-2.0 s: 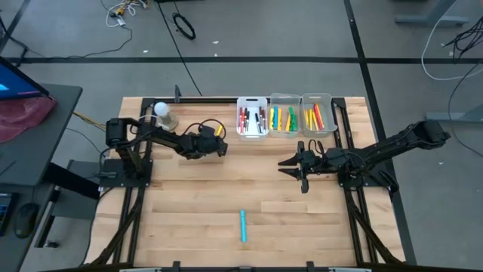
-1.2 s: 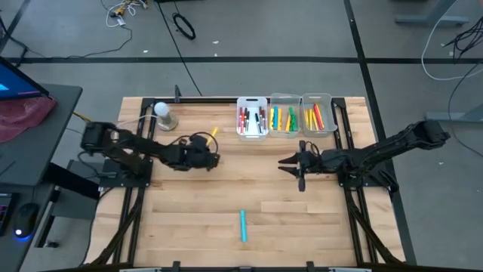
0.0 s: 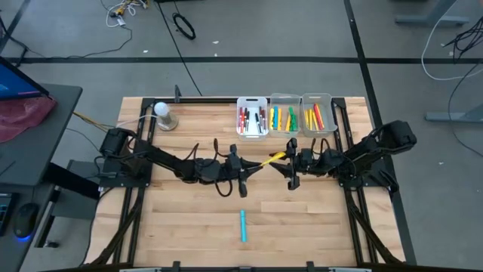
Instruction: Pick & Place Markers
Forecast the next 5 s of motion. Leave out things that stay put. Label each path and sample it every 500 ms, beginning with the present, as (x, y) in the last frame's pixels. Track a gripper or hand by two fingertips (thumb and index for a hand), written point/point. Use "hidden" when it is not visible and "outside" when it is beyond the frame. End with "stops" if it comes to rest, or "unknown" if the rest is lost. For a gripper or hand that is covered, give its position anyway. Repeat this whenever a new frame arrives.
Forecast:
yellow pen: (272, 159) (272, 159) (270, 159) (290, 140) (309, 122) (313, 117) stops
robot's left gripper: (262, 165)/(263, 166) (262, 163)/(263, 165) (256, 160)/(259, 169) (252, 155)/(257, 165) (252, 155)/(257, 164) (252, 155)/(257, 164) (253, 156)/(257, 165) (253, 174)/(256, 183) (240, 202)/(246, 210) (235, 216)/(246, 221) (232, 210)/(242, 216)
robot's right gripper: (269, 164)/(269, 155) (270, 162)/(269, 159) (270, 160)/(270, 159) (304, 125)/(305, 125) (316, 109)/(316, 109) (316, 116)/(317, 115) (314, 114)/(318, 112) (302, 113)/(309, 108) (292, 172)/(291, 165) (293, 178)/(292, 172) (293, 176)/(292, 171)

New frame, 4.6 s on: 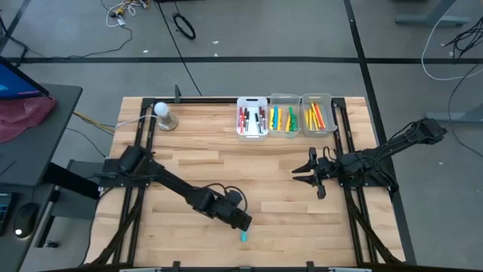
turquoise marker: (243, 226) (241, 225) (239, 224) (239, 224) (238, 224) (230, 223) (257, 197) (283, 172) stops
robot's left gripper: (236, 217)/(246, 222) (230, 207)/(240, 213) (229, 205)/(236, 209) (228, 213)/(237, 215) (227, 220)/(235, 221) (229, 209)/(232, 210) (265, 172)/(266, 174) (284, 170)/(285, 173) stops
robot's right gripper: (293, 178)/(292, 172) (293, 176)/(292, 171) (293, 176)/(292, 171) (293, 177)/(292, 172) (293, 177)/(292, 172) (292, 177)/(292, 172) (290, 175)/(290, 171) (288, 173)/(287, 161) (288, 177)/(287, 170) stops

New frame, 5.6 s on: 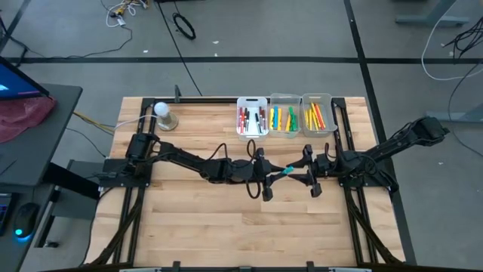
turquoise marker: (285, 172) (285, 169) (293, 121) (281, 118) stops
robot's left gripper: (285, 168)/(286, 172) (284, 165)/(286, 172) (257, 150)/(263, 162) (258, 153)/(264, 164) (258, 154)/(264, 164) (258, 153)/(264, 163) (252, 159)/(256, 168) (256, 161)/(258, 165) (261, 164)/(261, 164) (251, 156)/(251, 156) (223, 153)/(223, 153)
robot's right gripper: (288, 176)/(287, 167) (286, 170)/(286, 168) (289, 121)/(290, 119) (282, 107)/(283, 106) (281, 113)/(285, 110) (288, 115)/(293, 109) (292, 155)/(292, 151) (306, 165)/(306, 165) (305, 167)/(305, 166) (300, 161)/(300, 161) (299, 162)/(299, 162)

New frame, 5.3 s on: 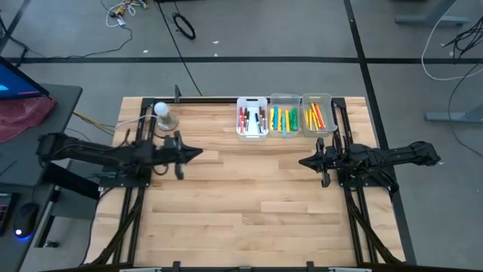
robot's left gripper: (204, 151)/(204, 151) (196, 159)/(196, 159) (196, 160)/(196, 160) (189, 156)/(189, 156) stops

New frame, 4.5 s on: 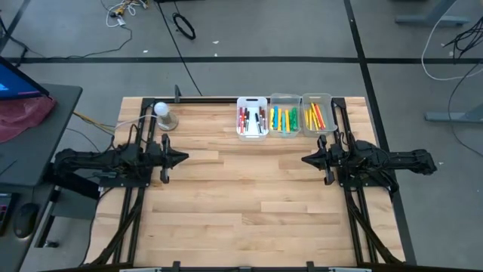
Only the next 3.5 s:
human hand: outside outside outside outside (1, 233)/(9, 222) (2, 230)/(13, 218) (3, 228)/(17, 214) (5, 226)/(20, 211)

